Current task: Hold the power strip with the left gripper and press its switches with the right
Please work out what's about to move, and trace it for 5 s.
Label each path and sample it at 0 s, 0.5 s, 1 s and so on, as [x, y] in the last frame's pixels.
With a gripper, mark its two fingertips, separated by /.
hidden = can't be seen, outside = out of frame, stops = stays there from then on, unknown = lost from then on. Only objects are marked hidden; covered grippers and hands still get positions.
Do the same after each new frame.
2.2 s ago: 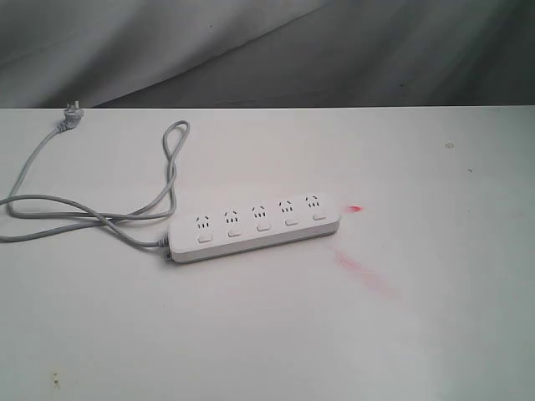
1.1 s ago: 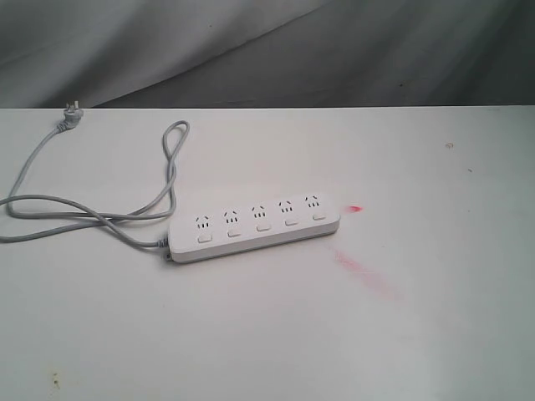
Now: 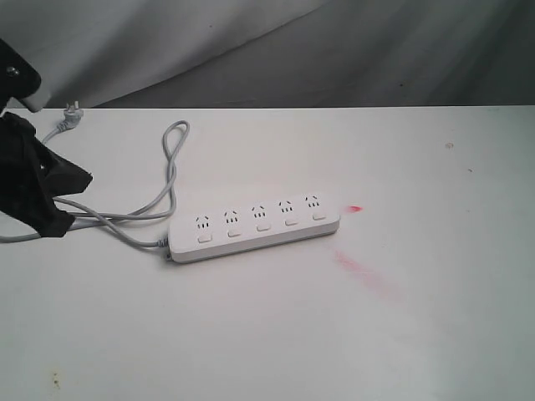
robot's left gripper: [85, 175]/[85, 175] [102, 177]/[102, 177] [149, 221]/[149, 221] [148, 169]/[163, 221] [138, 170]/[165, 213] [142, 185]/[170, 226] [155, 164]/[185, 204] [147, 190]/[175, 231] [172, 199]/[193, 244] [173, 191]/[195, 235] [177, 197]/[190, 257]

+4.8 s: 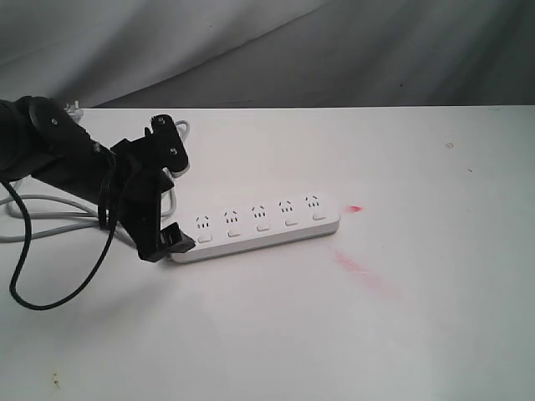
robot's left gripper: [173, 186]/[193, 243] [179, 211]/[188, 270] [166, 209]/[178, 266] [172, 212]/[186, 267] [174, 217]/[186, 259] [174, 220]/[184, 263] stops

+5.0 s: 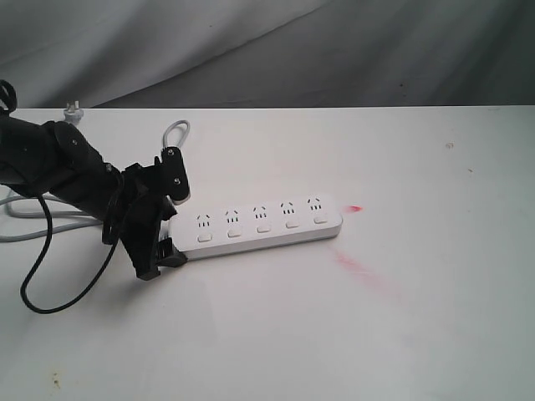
robot's right gripper: outside [459, 104]/[459, 104] [326, 164]/[326, 164] [246, 173]/[246, 173] [212, 203]/[213, 201] [196, 218]/[207, 197] [195, 226]/[206, 204] [198, 230]/[206, 206] [199, 234]/[206, 209] [200, 234]/[205, 209] [198, 237]/[203, 212]

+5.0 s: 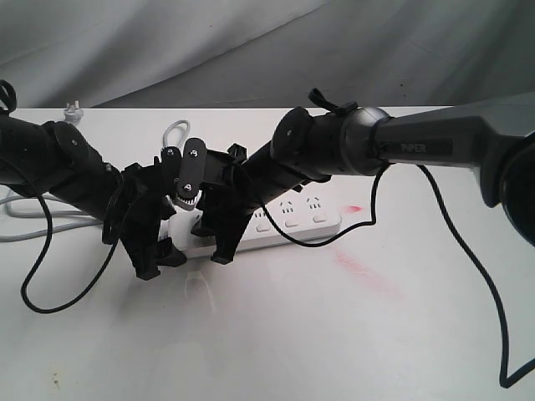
robot's right gripper: [198, 237]/[203, 212] [199, 244]/[203, 214] [201, 246]/[206, 217] [203, 239]/[209, 210] [223, 222]/[227, 193] [227, 229]/[230, 200] [229, 232]/[231, 203] [237, 238]/[241, 208] [232, 209]/[236, 179] [257, 216]/[260, 186] [259, 222]/[263, 193]

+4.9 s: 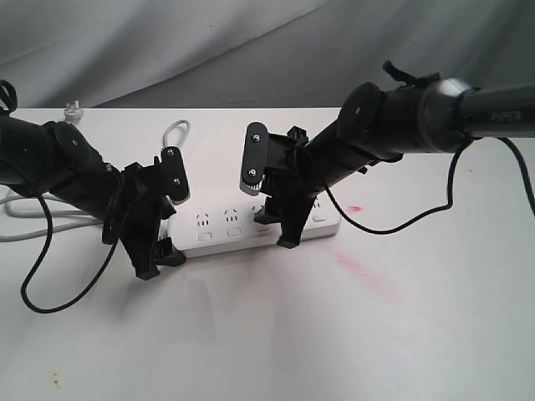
robot's right gripper: [259, 220]/[262, 191] [260, 223]/[264, 195] [258, 225]/[263, 196] [254, 230]/[260, 203] [262, 241]/[266, 213] [269, 222]/[273, 193] [284, 203]/[288, 173] [285, 221]/[288, 192] [286, 225]/[290, 196] [292, 221]/[297, 193] [286, 225]/[291, 197]

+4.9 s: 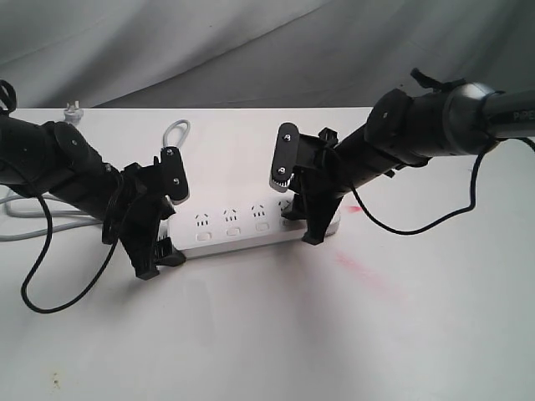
robot's right gripper: [288, 225]/[292, 197] [283, 230]/[288, 203] [287, 230]/[294, 203] [310, 213]/[316, 185] [318, 216]/[325, 188] [317, 220]/[324, 193] [316, 224]/[323, 198] [314, 201]/[322, 174] [318, 159]/[318, 158] [411, 136]/[411, 136] [533, 184]/[533, 184]

